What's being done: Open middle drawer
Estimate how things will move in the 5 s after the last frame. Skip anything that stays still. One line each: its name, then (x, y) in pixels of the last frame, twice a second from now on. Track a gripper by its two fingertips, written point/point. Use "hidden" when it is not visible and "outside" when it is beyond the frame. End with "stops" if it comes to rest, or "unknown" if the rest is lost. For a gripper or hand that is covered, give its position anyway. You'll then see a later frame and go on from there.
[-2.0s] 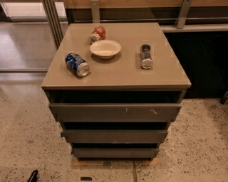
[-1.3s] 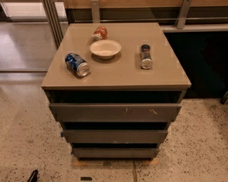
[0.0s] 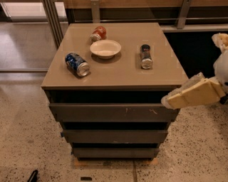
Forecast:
gripper: (162, 102)/(213, 37) (167, 90)/(202, 47) (176, 75)/(187, 60) (178, 74)/(180, 72) (171, 90)/(172, 88) (161, 111)/(162, 109) (156, 129)/(157, 127) (155, 136)/(156, 135) (155, 137)/(156, 135) (151, 141)/(152, 140) (148, 141)/(150, 140)

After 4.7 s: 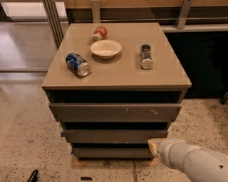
gripper: (148, 141)/(150, 140) (148, 141)/(150, 140) (148, 140)/(149, 139) (147, 136)/(148, 135) (146, 133)/(148, 132) (147, 133)/(148, 133) (146, 136)/(148, 135) (145, 137)/(147, 137) (145, 138)/(147, 137) (143, 135)/(144, 134) (141, 132)/(143, 130)

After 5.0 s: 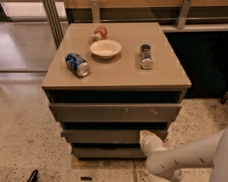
gripper: (141, 132)/(143, 130) (142, 129)/(144, 128) (144, 126)/(146, 125) (143, 126)/(145, 125) (142, 126)/(145, 125) (142, 126)/(144, 125) (141, 126)/(143, 126) (141, 127)/(143, 126) (141, 129)/(143, 128) (142, 131)/(144, 130) (143, 133)/(145, 132)

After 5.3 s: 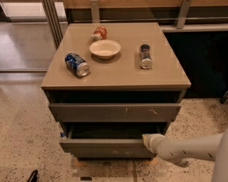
grey drawer: (114, 139) (114, 140) (114, 140) (114, 141) (114, 143) (114, 147) (114, 152) stops
gripper: (142, 135)/(144, 134) (143, 136)/(145, 136) (142, 136)/(144, 136) (143, 138)/(145, 138) (144, 143)/(145, 142) (145, 150)/(146, 149) (147, 159)/(149, 158) (148, 157)/(149, 156) (151, 152)/(152, 151) (150, 151)/(152, 150) (147, 152)/(156, 149)

